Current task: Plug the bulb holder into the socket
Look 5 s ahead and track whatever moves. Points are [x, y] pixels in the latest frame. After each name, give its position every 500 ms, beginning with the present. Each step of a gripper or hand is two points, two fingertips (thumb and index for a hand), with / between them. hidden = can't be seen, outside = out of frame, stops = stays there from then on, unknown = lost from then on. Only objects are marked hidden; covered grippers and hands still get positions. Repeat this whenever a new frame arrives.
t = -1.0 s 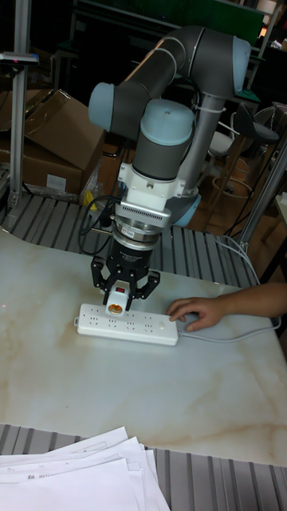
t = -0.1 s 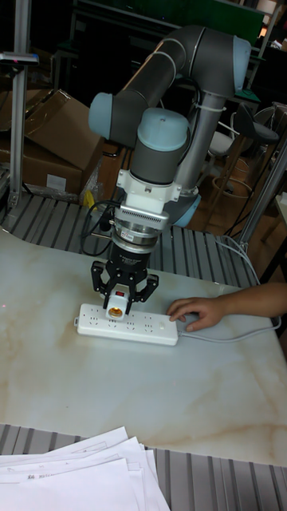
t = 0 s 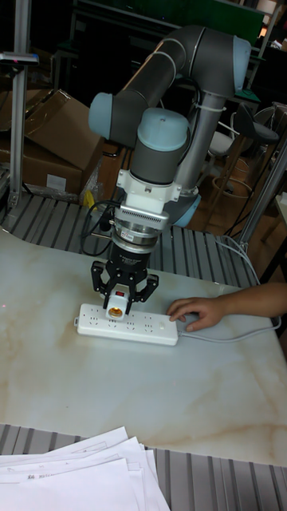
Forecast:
white bulb holder: [117, 304] [117, 305] [117, 305] [117, 305] [117, 306] [117, 308] [117, 311] [117, 314] [117, 317] stops
white power strip: [127, 325] [127, 325] [127, 325] [127, 325] [127, 325] [127, 326] [127, 328] [127, 330] [128, 331] stops
black robot gripper: [104, 308]/[127, 314] [104, 309]/[127, 314] [104, 309]/[127, 314] [104, 309]/[127, 314] [104, 310]/[127, 315] [104, 312]/[127, 316] [104, 315]/[127, 319] [104, 319]/[127, 322] [104, 322]/[127, 325] stops

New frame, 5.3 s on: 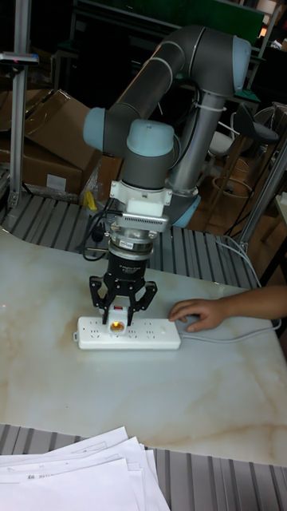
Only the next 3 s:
black robot gripper: [104, 324]/[129, 325] [107, 309]/[125, 310] [111, 291]/[121, 291] [114, 272]/[117, 273] [124, 265]/[127, 266] [133, 259]/[136, 259] [140, 253]/[144, 254]
human hand: [188, 331]/[170, 321] [193, 334]/[179, 326] [199, 339]/[191, 333] [204, 343]/[202, 339] stops

